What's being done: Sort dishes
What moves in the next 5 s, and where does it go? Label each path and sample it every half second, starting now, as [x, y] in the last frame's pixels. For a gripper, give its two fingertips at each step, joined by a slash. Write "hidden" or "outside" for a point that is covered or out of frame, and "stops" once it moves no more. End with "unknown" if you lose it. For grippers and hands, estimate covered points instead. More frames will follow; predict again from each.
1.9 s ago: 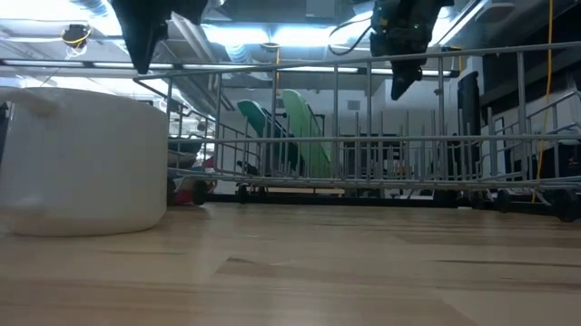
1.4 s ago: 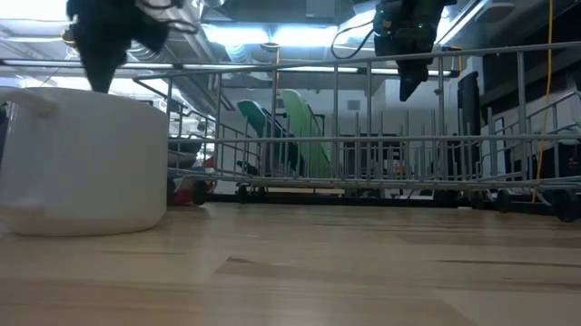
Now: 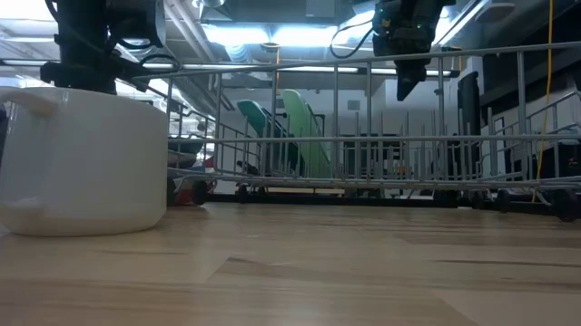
dark green plate: [138, 147] [123, 127] [118, 82] [183, 46] [267, 32] [342, 38] [342, 75] [342, 86] [350, 85] [349, 98] [344, 111]
robot's left gripper: [90, 146]/[89, 147] [104, 131]/[104, 131] [135, 52]/[135, 52] outside outside outside [328, 29]/[328, 29] [326, 30]/[326, 30] [343, 22]/[343, 22] [338, 45]/[338, 45] [336, 59]/[336, 59]
robot's right gripper: [401, 95]/[402, 97] [401, 95]/[402, 97] [407, 100]/[407, 101] [409, 101]/[409, 102] [422, 109]/[423, 109] [422, 108]/[424, 109] [420, 108]/[421, 109] [415, 107]/[417, 108] [409, 104]/[411, 106] stops

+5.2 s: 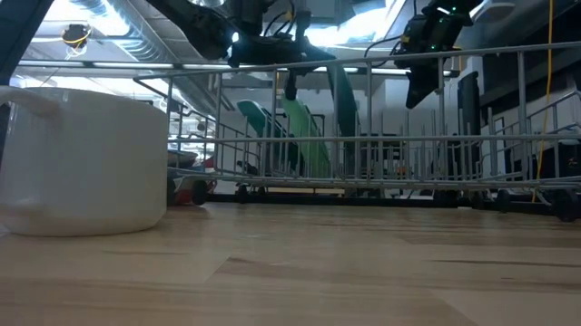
dark green plate: [343, 115] [343, 118] [342, 120] [339, 127] [336, 131] stops
robot's left gripper: [336, 61]/[336, 61] [335, 66]/[335, 65] [335, 73]/[336, 70] [327, 80]/[332, 71] [319, 78]/[324, 69] [333, 48]/[337, 39] outside outside outside outside outside
robot's right gripper: [410, 104]/[411, 106] [410, 104]/[411, 106] [407, 103]/[409, 105] [407, 103]/[409, 105] [407, 103]/[409, 104] [405, 100]/[406, 102] [417, 96]/[418, 99] [427, 37]/[427, 43] outside outside outside

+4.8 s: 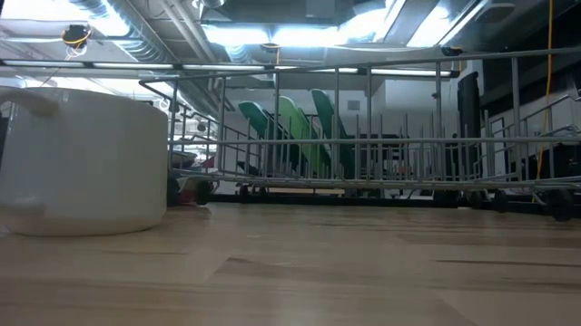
white bowl: hidden hidden hidden [529, 251] [482, 255] [477, 255] [477, 255] [477, 255] [477, 255] [484, 255] [497, 255]
robot's left gripper: outside outside outside outside [278, 61]/[228, 62] [259, 32]/[195, 38] [273, 39]/[215, 47] [288, 27]/[231, 37] [305, 188]/[253, 215] [358, 233]/[315, 266] [359, 264]/[354, 267]
robot's right gripper: outside outside outside [415, 213]/[424, 219] [366, 206]/[375, 211] [419, 128]/[425, 137] outside outside stops

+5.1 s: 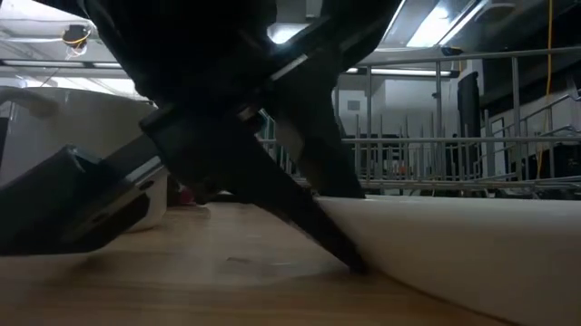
white bowl: [499, 255] [504, 136] [517, 113] [522, 77] [486, 18] [418, 9] [384, 33] [378, 66] [379, 101] [371, 114] [372, 120]
robot's left gripper: [365, 259]/[359, 265] [470, 142]/[469, 143] outside outside outside outside outside [377, 16]/[377, 16] [367, 55]/[367, 55] [362, 63]/[362, 63] [367, 73]/[367, 73]

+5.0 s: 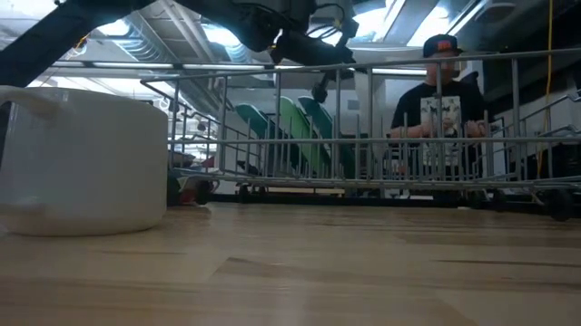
dark green plate: [328, 137] [319, 142] stops
white bowl: [372, 120] [372, 134] [372, 135] [371, 137] stops
light green plate: [304, 138] [292, 143] stops
robot's left gripper: [367, 73]/[367, 73] [370, 98]/[370, 97] [368, 98]/[370, 94] [360, 105]/[367, 96] [350, 100]/[357, 91] [343, 101]/[350, 93] [340, 95]/[346, 86] [338, 73]/[345, 65] [289, 74]/[296, 69] [252, 96]/[259, 95] [215, 101]/[222, 104]

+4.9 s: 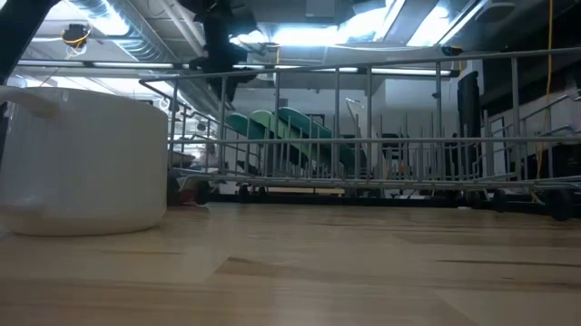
dark green plate: [319, 142] [319, 142] [319, 142] [319, 142] [323, 139] [327, 137] stops
light green plate: [292, 143] [292, 143] [293, 143] [293, 142] [300, 139] stops
dark green plate: [267, 143] [267, 143] [268, 143] [269, 142] [275, 138] stops
robot's left gripper: [221, 99]/[229, 102] [201, 108]/[209, 110] [203, 126]/[211, 128] [218, 128]/[223, 128] [238, 123]/[240, 123] [244, 119]/[245, 119] [234, 93]/[235, 93] [177, 90]/[178, 90] [162, 100]/[163, 97] [164, 92]/[164, 91] [112, 61]/[112, 60]
robot's right gripper: outside outside [393, 4]/[396, 5] [389, 29]/[391, 31] [391, 43]/[394, 44] [390, 50]/[393, 52] [383, 59]/[386, 61] [387, 61]/[389, 63] [396, 66]/[398, 68] [403, 65]/[404, 69] [411, 69]/[411, 73]

